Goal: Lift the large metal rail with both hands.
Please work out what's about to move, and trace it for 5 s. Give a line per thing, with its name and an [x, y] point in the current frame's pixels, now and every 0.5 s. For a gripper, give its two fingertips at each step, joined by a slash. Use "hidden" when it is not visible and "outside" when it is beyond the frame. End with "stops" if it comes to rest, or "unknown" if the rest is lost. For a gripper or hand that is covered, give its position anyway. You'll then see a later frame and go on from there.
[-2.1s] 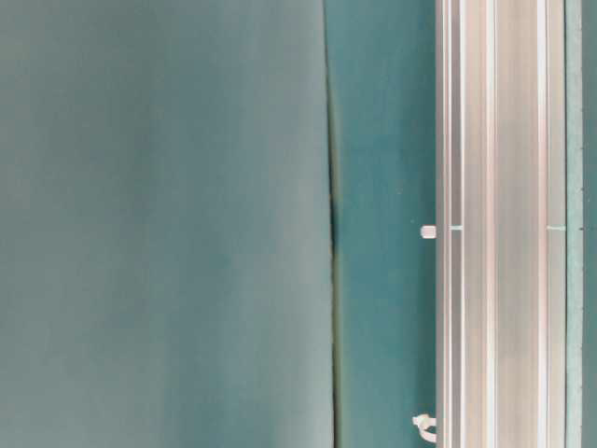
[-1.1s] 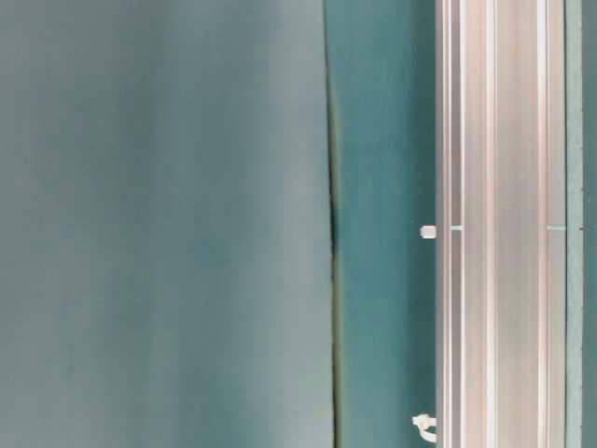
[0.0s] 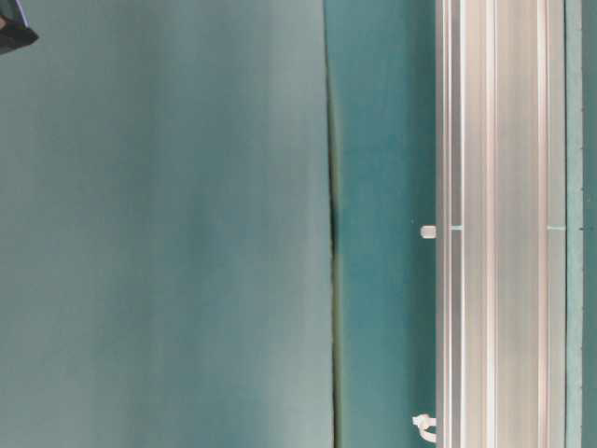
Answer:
large silver metal rail: [501, 228] [501, 228] [501, 228] [501, 228] [501, 228] [501, 228] [496, 229] [489, 230] [362, 231] [203, 232] [44, 233]

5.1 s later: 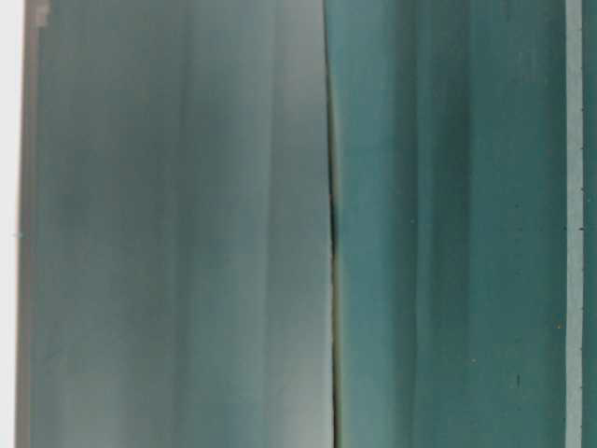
large silver metal rail: [7, 233] hidden hidden hidden hidden [118, 244] [267, 242] [368, 238] [436, 234] [471, 230] [493, 226]
right gripper: outside outside outside outside outside [95, 5]/[95, 0] [250, 5]/[250, 0] [353, 3]/[353, 0] [420, 1]/[420, 0] [458, 0]/[458, 0] [480, 0]/[480, 0]

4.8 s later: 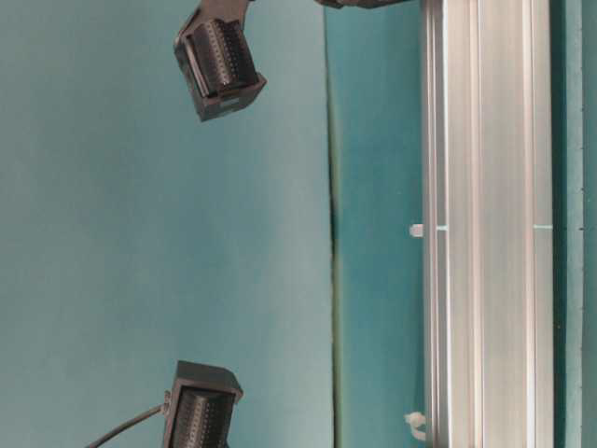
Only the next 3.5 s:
large silver metal rail: [489, 227] [499, 225] stops
right gripper: [476, 0]/[476, 0] [487, 0]/[487, 0] outside outside outside outside [336, 17]/[341, 3] [184, 8]/[195, 2]

